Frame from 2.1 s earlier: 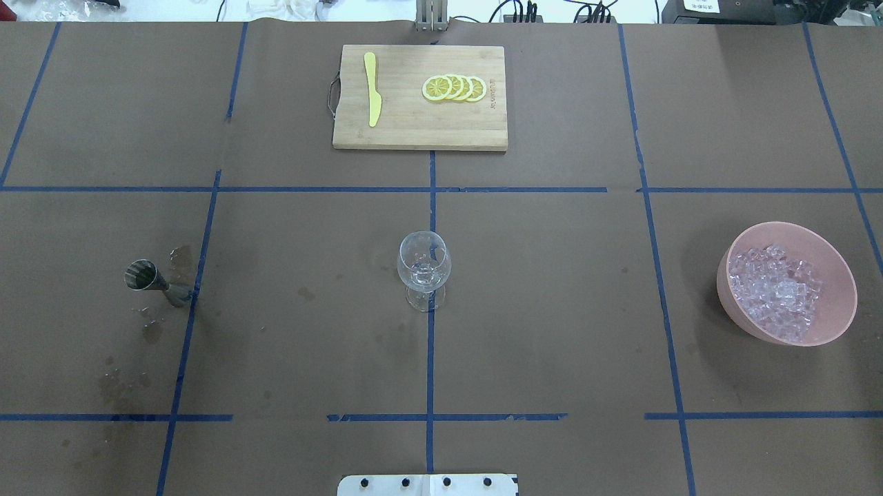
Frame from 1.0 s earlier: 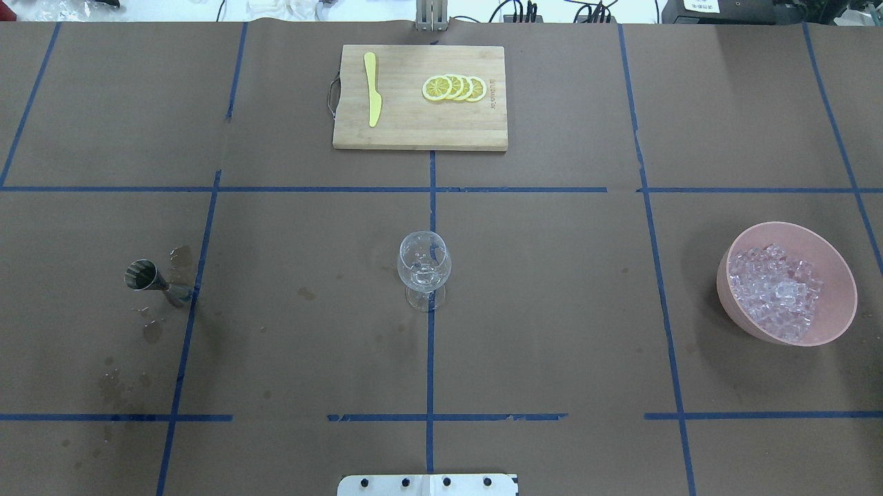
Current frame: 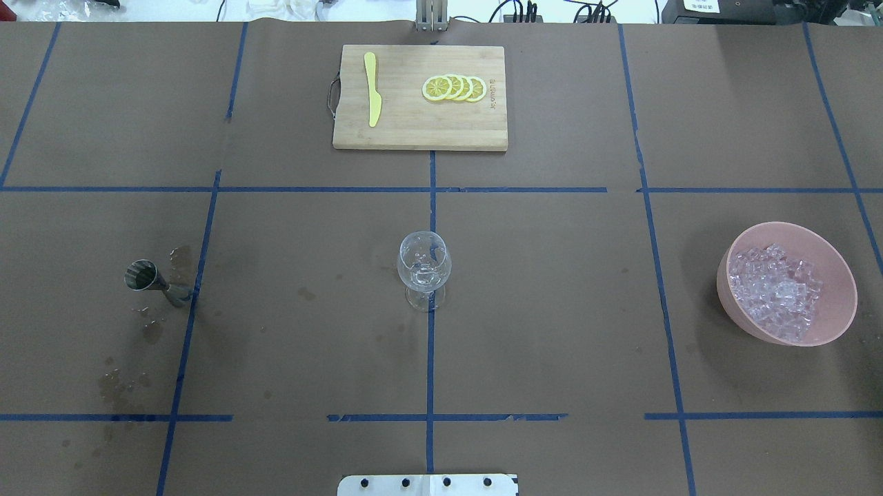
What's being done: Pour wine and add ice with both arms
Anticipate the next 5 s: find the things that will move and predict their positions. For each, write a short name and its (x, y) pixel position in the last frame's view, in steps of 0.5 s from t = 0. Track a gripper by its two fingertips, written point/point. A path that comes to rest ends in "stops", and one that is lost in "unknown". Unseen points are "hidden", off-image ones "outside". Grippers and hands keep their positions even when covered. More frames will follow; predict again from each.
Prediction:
robot's left gripper: outside outside/(23, 166) (54, 168)/(105, 189) (92, 217)/(147, 233) (109, 252)/(162, 264) (128, 266)/(180, 277) (138, 274)/(185, 284) (151, 274)/(179, 280) (156, 275)/(177, 280) stops

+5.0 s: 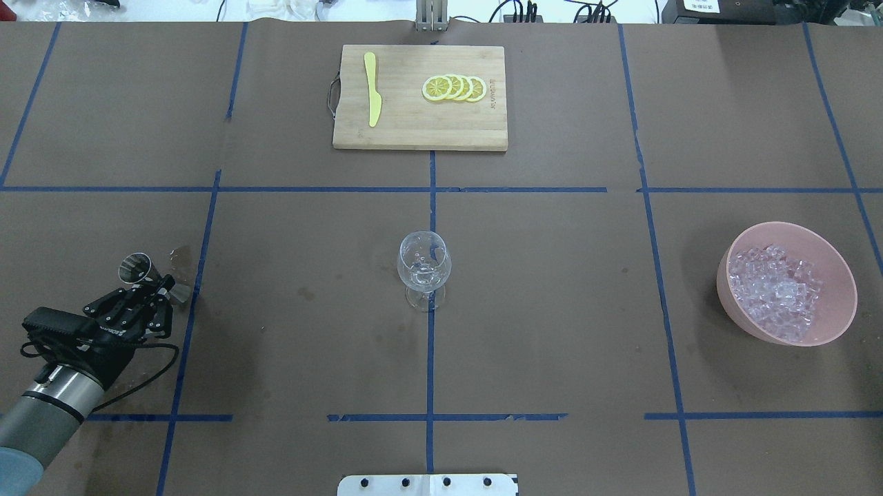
steel jigger: (153, 278) (176, 270) (214, 260) (282, 247) (345, 235) (366, 231) (377, 227) (382, 223) (380, 217) (376, 213) (364, 210)
robot's left gripper: (160, 274)/(171, 276) (169, 265)/(181, 269) (218, 250)/(230, 255) (285, 234)/(297, 240) (344, 221)/(356, 228) (362, 218)/(373, 226) (373, 214)/(383, 224) (382, 208)/(389, 219) (376, 198)/(380, 208) (374, 195)/(375, 205) (372, 192)/(373, 201)

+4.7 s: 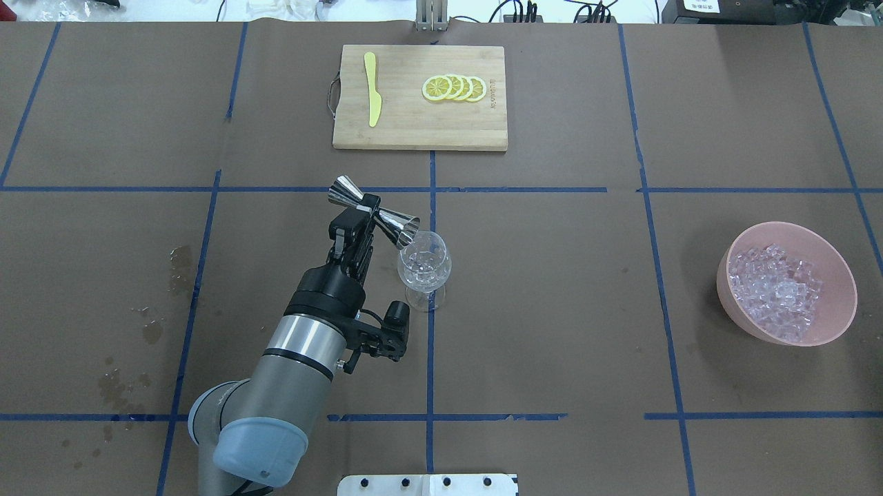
steel jigger: (374, 212) (356, 208) (339, 204) (321, 200) (237, 225) (149, 252) (106, 268) (123, 271) (139, 271) (148, 268) (156, 265)
robot's left gripper: (373, 194)/(374, 204) (372, 191)/(372, 201) (366, 181)/(368, 191) (323, 180)/(328, 189) (207, 211)/(216, 220) (125, 241)/(137, 251) (103, 256)/(114, 265) (118, 265)/(128, 272) (148, 266)/(158, 272) (157, 258)/(167, 264) (170, 254)/(180, 260)

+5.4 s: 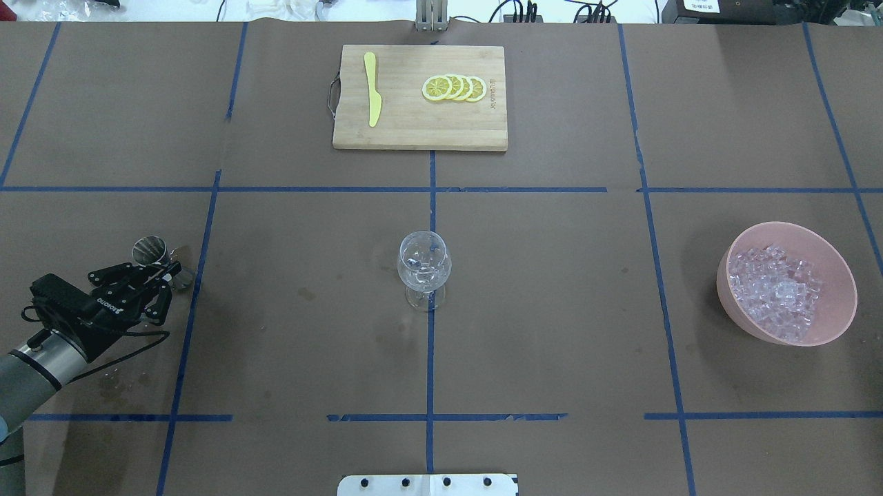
robot's left gripper: (170, 257)/(179, 263) (170, 258)/(180, 264) (172, 260)/(181, 265) (168, 259)/(183, 267) (165, 257)/(185, 268) (138, 236)/(181, 259) (122, 202)/(170, 226) (72, 140)/(124, 169) outside outside outside
robot's right gripper: outside outside outside outside outside outside outside outside outside outside (814, 240)/(863, 233)

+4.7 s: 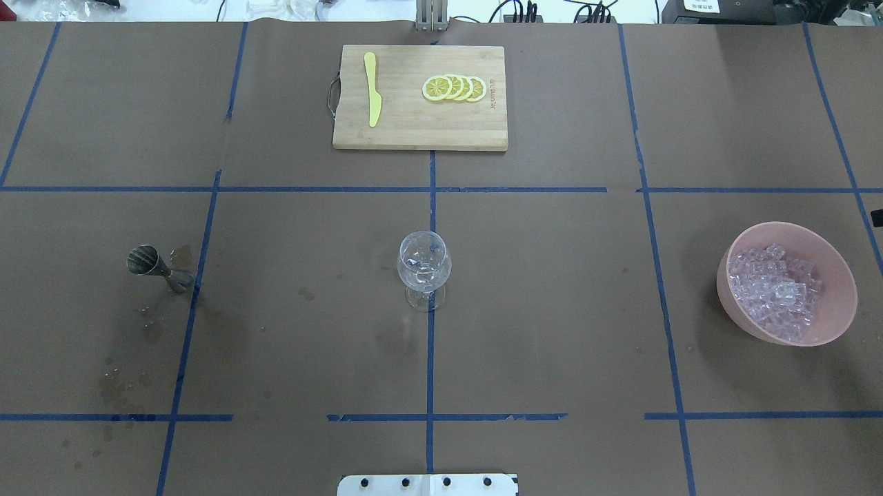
clear ice cube: (785, 292) (785, 292) (785, 292) (785, 292) (780, 292) (775, 288) (746, 262) (652, 245) (550, 230) (456, 227) (427, 242)
robot's right gripper: (870, 220)/outside (774, 253)/(825, 249) (751, 283)/(795, 279) (756, 290)/(799, 287) (762, 291)/(791, 289) (763, 285)/(778, 284) (738, 263)/(753, 261) (669, 230)/(685, 229) (542, 224)/(561, 225) (456, 222)/(476, 224) (420, 231)/(439, 233)

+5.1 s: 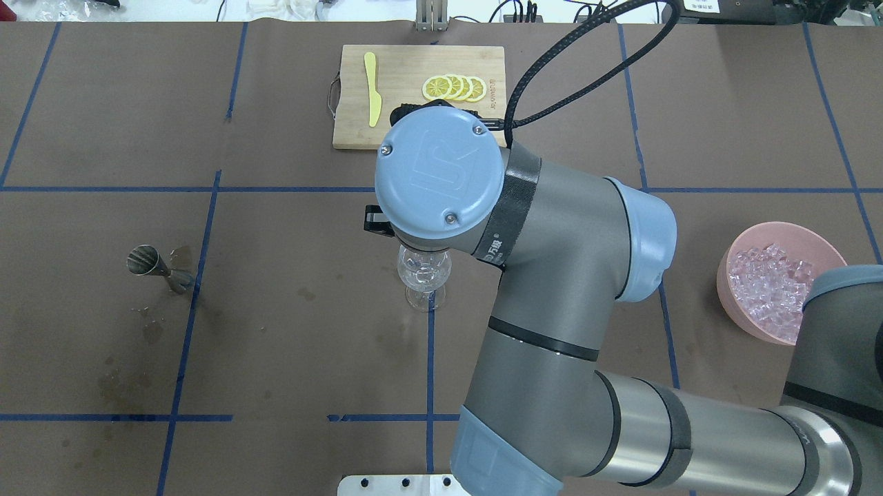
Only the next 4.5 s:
clear ice cube: (422, 247) hidden hidden (424, 269) stops
robot's right gripper: (414, 235)/(433, 237) (409, 245)/(428, 247) (405, 245)/(435, 247) (387, 244)/(454, 247) (451, 221)/(518, 220) (599, 178)/(660, 166) (800, 158)/(855, 138) outside outside outside

